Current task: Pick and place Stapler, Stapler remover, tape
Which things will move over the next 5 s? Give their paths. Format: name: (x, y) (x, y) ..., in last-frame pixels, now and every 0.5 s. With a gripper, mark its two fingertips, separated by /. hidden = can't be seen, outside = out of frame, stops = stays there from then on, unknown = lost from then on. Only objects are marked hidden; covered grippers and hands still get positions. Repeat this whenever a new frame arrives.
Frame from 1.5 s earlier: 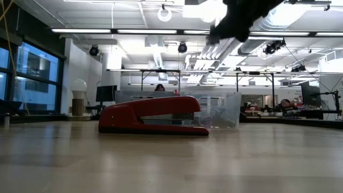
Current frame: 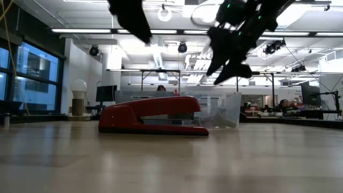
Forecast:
red stapler: (152, 116) (152, 116) (152, 116) (155, 107) (159, 96) (163, 85) (163, 56) (156, 53) (146, 61) (144, 67) (142, 77)
robot's left gripper: (146, 40)/(147, 36) (151, 92)/(141, 88) (163, 115)/(148, 116) (170, 122)/(162, 125) (169, 121)/(165, 122) (179, 93)/(176, 91) (179, 56)/(178, 54) (171, 57)/(176, 56) (152, 68)/(160, 68) (148, 75)/(156, 74) (146, 83)/(154, 82)
robot's right gripper: (207, 79)/(213, 87) (221, 39)/(226, 49) (230, 39)/(235, 50) (232, 41)/(236, 51) (232, 41)/(236, 51) (232, 41)/(236, 51) (232, 39)/(237, 49) (241, 21)/(244, 31) (244, 18)/(246, 28) stops

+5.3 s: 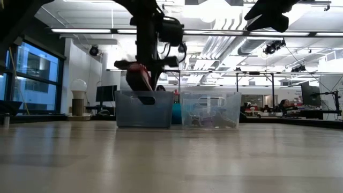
red stapler: (141, 84) (139, 95) (136, 100) (136, 110) stops
robot's left gripper: (142, 91)/(151, 90) (140, 99)/(148, 99) (138, 103)/(146, 103) (133, 103)/(153, 103) (144, 82)/(161, 79) (139, 37)/(152, 32) (111, 14)/(119, 10) (100, 20)/(99, 4) (79, 31)/(71, 13) (81, 48)/(72, 30) (87, 55)/(77, 34)
robot's right gripper: (245, 20)/(247, 29) (245, 20)/(247, 30) (245, 20)/(247, 30) (245, 20)/(247, 30) (244, 20)/(247, 29) (244, 19)/(246, 29) (245, 18)/(246, 28) (247, 14)/(247, 25) (247, 9)/(247, 22) outside/(230, 13) (246, 9)/(241, 23)

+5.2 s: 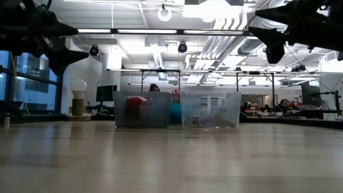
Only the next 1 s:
robot's right gripper: (253, 13)/(247, 26) (261, 30)/(255, 43) (264, 48)/(258, 57)

